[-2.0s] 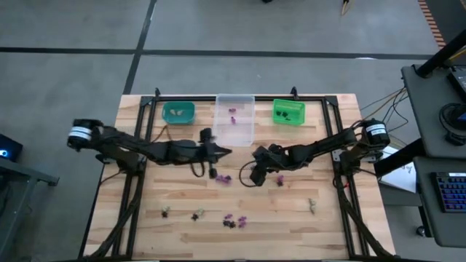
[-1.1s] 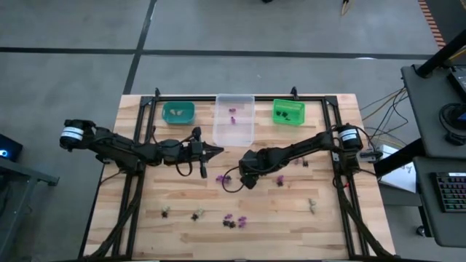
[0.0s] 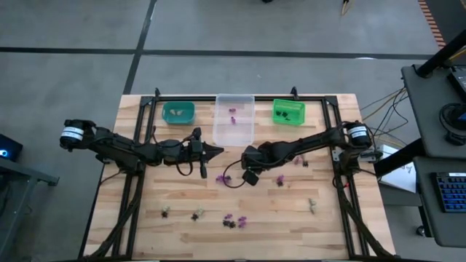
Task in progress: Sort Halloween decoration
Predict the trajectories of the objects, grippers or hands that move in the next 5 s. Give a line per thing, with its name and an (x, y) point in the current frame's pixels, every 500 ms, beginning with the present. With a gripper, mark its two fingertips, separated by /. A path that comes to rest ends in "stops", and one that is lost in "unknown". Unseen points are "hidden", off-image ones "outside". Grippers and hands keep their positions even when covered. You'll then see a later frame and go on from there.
black spider ring: hidden hidden (254, 167) (254, 167) (254, 167) (254, 167) (254, 167) (254, 167) (254, 168) (253, 168) (255, 150)
robot's left gripper: (224, 150)/(224, 150) (224, 151)/(224, 151) (224, 151)/(224, 151) (243, 158)/(243, 158) (252, 164)/(252, 164) (244, 159)/(244, 159) (242, 157)/(242, 157) (242, 157)/(242, 157) (242, 156)/(242, 156) (235, 143)/(235, 143) (231, 140)/(231, 140)
robot's right gripper: (253, 165)/(253, 164) (252, 167)/(252, 166) (257, 171)/(257, 170) (260, 170)/(260, 169) (256, 173)/(256, 168) (253, 175)/(254, 164) (252, 172)/(255, 163) (252, 172)/(254, 165) (252, 171)/(253, 166) (251, 170)/(252, 165) (251, 154)/(253, 150)

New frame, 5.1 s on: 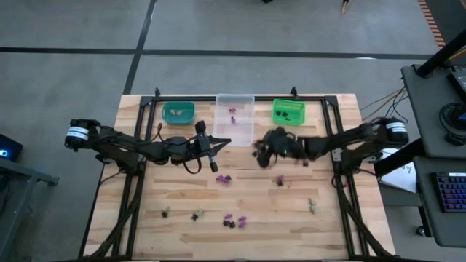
robot's left gripper: (231, 140)/(231, 140) (231, 140)/(231, 140) (231, 143)/(231, 143) (227, 148)/(227, 148) (205, 158)/(205, 158) (187, 186)/(187, 186) (167, 200)/(172, 203) (163, 202)/(169, 207) (165, 204)/(168, 207) (167, 203)/(167, 204) (196, 180)/(196, 181)
robot's right gripper: (255, 144)/(257, 141) (287, 113)/(291, 111) (284, 111)/(292, 108) (270, 123)/(277, 117) (264, 124)/(270, 117) stops

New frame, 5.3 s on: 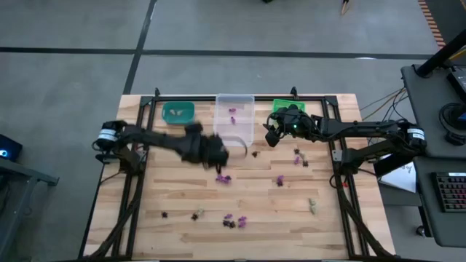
robot's left gripper: (205, 138)/(205, 139) (187, 112)/(187, 112) (184, 109)/(186, 110) (199, 114)/(202, 118) (213, 153)/(214, 158) (217, 169)/(218, 179) (216, 172)/(218, 182) (216, 174)/(217, 178) (216, 175)/(216, 176) (215, 168)/(215, 169) (225, 135)/(225, 135)
robot's right gripper: (264, 124)/(269, 117) (263, 124)/(269, 118) (262, 128)/(268, 121) (260, 151)/(264, 143) (261, 163)/(263, 154) stops

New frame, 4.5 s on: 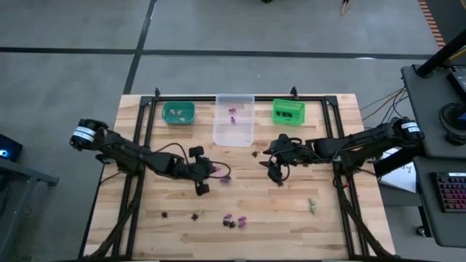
purple Halloween ring: (217, 170) hidden hidden hidden hidden (224, 116) stops
robot's left gripper: (215, 168)/(215, 169) (225, 135)/(225, 135) (230, 111)/(230, 111) (227, 108)/(228, 111) (224, 113)/(225, 117) (228, 137)/(229, 142) (231, 153)/(231, 158) stops
robot's right gripper: (260, 162)/(263, 153) (260, 162)/(263, 153) (260, 162)/(262, 153) (260, 163)/(263, 153) (260, 162)/(262, 153) (261, 158)/(264, 149) (264, 158)/(267, 149) (261, 156)/(264, 147) (261, 151)/(265, 143) (252, 156)/(257, 148) (253, 155)/(258, 148)

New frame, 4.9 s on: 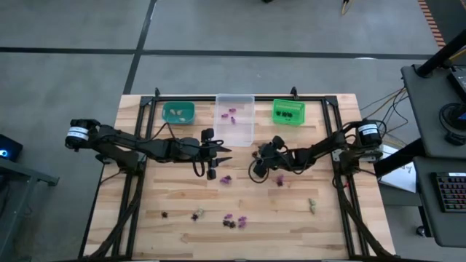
black spider ring: (255, 154) (254, 154) (249, 163) (249, 163) (249, 163) (248, 162) (246, 160) (248, 162) (251, 166) stops
robot's left gripper: (231, 152)/(231, 157) (231, 152)/(231, 157) (233, 156)/(234, 161) (243, 162)/(243, 167) (247, 165)/(248, 169) (243, 163)/(244, 166) (243, 158)/(243, 162) (239, 161)/(239, 164) (239, 161)/(239, 165) (242, 163)/(243, 167) (244, 168)/(244, 171)
robot's right gripper: (253, 155)/(258, 148) (251, 163)/(255, 155) (252, 170)/(253, 161) (261, 169)/(262, 160) (258, 167)/(260, 158) (250, 167)/(251, 157) (246, 168)/(248, 160) (246, 168)/(248, 159) (253, 170)/(254, 161) stops

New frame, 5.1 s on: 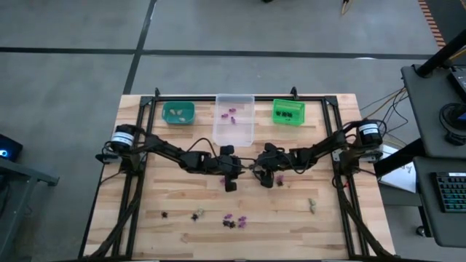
robot's left gripper: (244, 168)/(244, 171) (244, 169)/(245, 173) (248, 165)/(249, 169) stops

